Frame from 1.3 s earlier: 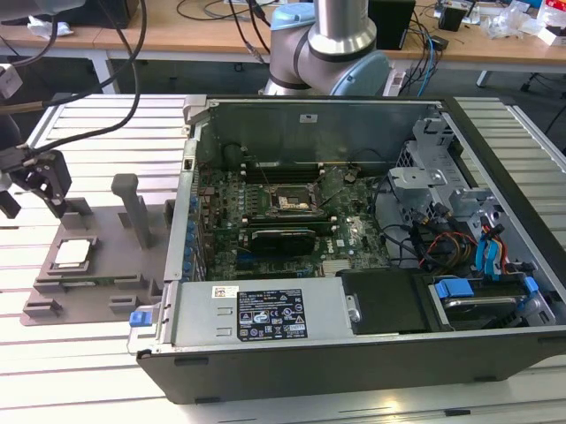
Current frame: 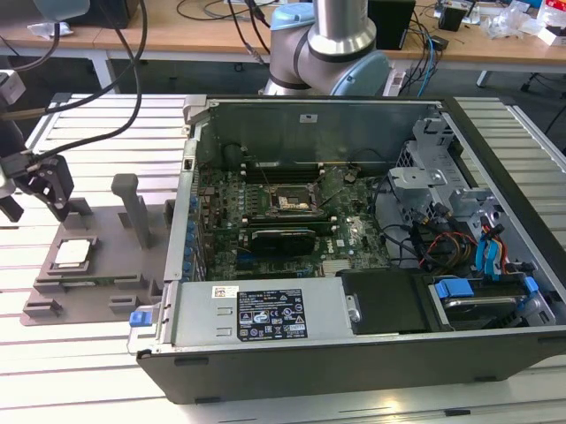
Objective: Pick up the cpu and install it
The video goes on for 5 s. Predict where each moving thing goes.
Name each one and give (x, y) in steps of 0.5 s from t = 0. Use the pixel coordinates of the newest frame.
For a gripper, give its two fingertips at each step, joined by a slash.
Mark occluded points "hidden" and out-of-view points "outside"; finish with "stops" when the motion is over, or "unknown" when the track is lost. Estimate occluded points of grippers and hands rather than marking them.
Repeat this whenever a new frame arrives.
gripper: (66, 218)/(25, 219) (67, 220)/(26, 220) (68, 221)/(27, 222) (70, 223)/(28, 223) (70, 224)/(29, 225) (71, 225)/(30, 226) (72, 227)/(31, 227) (72, 227)/(32, 228) (73, 228)/(33, 229) (74, 230)/(34, 231) (84, 233)/(45, 234)

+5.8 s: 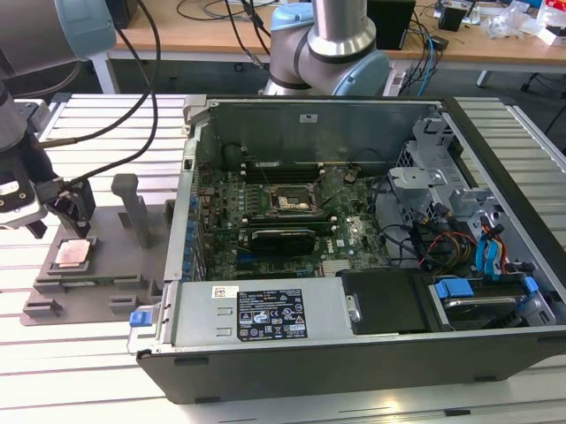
gripper: (87, 235)/(48, 235) (87, 235)/(48, 236) (88, 236)/(49, 236) (88, 236)/(49, 237) (88, 237)/(50, 237) (89, 238)/(50, 238) (90, 239)/(51, 240) (90, 240)/(52, 240) (92, 242)/(54, 243) (92, 253)/(53, 254) (97, 254)/(59, 255)

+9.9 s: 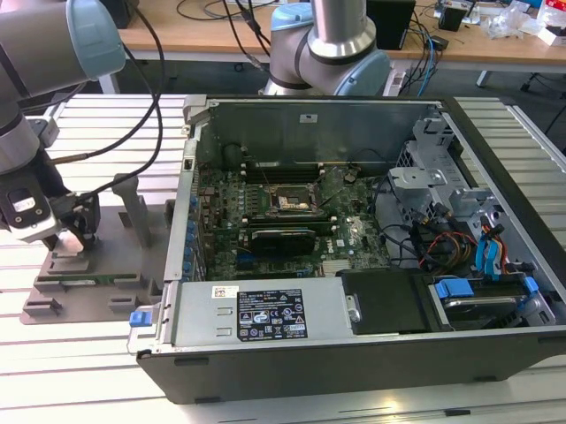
silver square CPU: (69, 242) (69, 242) (68, 241) (68, 241) (67, 240) (66, 238) (65, 237) (65, 236) (64, 235) (63, 233) (60, 228)
gripper: (92, 246)/(62, 247) (91, 246)/(61, 247) (91, 245)/(61, 246) (90, 244)/(60, 246) (90, 244)/(60, 245) (89, 242)/(59, 244) (88, 241)/(58, 242) (88, 240)/(57, 241) (87, 238)/(56, 240) (86, 237)/(55, 238) (84, 235)/(53, 236)

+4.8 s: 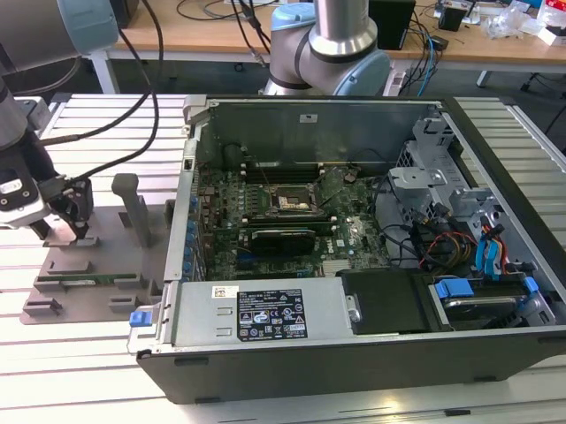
silver square CPU: (62, 231) (57, 223) (55, 221) (54, 220) (53, 219) (51, 216) (48, 213) (46, 209) (43, 207) (41, 204) (39, 200)
gripper: (85, 236)/(54, 237) (82, 231)/(51, 233) (79, 225)/(46, 227) (78, 225)/(46, 226) (78, 224)/(45, 225) (76, 221)/(43, 222) (74, 218)/(41, 219) (72, 214)/(38, 216) (70, 212)/(36, 213) (69, 209)/(34, 210) (67, 206)/(32, 208)

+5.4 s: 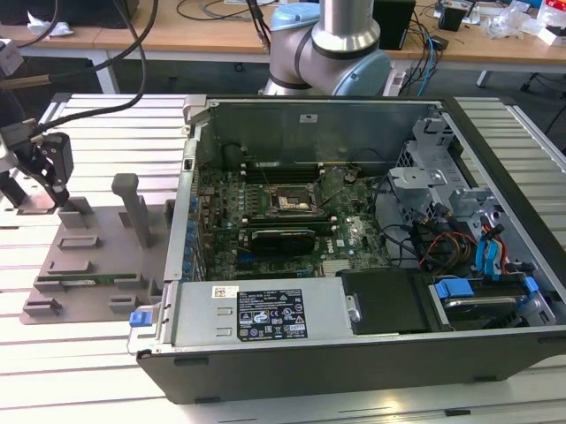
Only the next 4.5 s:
silver square CPU: (37, 198) (34, 194) (31, 191) (29, 187) (27, 184) (24, 180) (22, 176) (19, 172) (16, 168) (13, 164)
gripper: (65, 204)/(31, 205) (63, 200)/(28, 202) (61, 197)/(26, 199) (59, 194)/(23, 195) (57, 190)/(20, 191) (55, 187)/(18, 188) (53, 184)/(16, 185) (51, 180)/(13, 182) (49, 177)/(10, 178) (45, 170)/(6, 172)

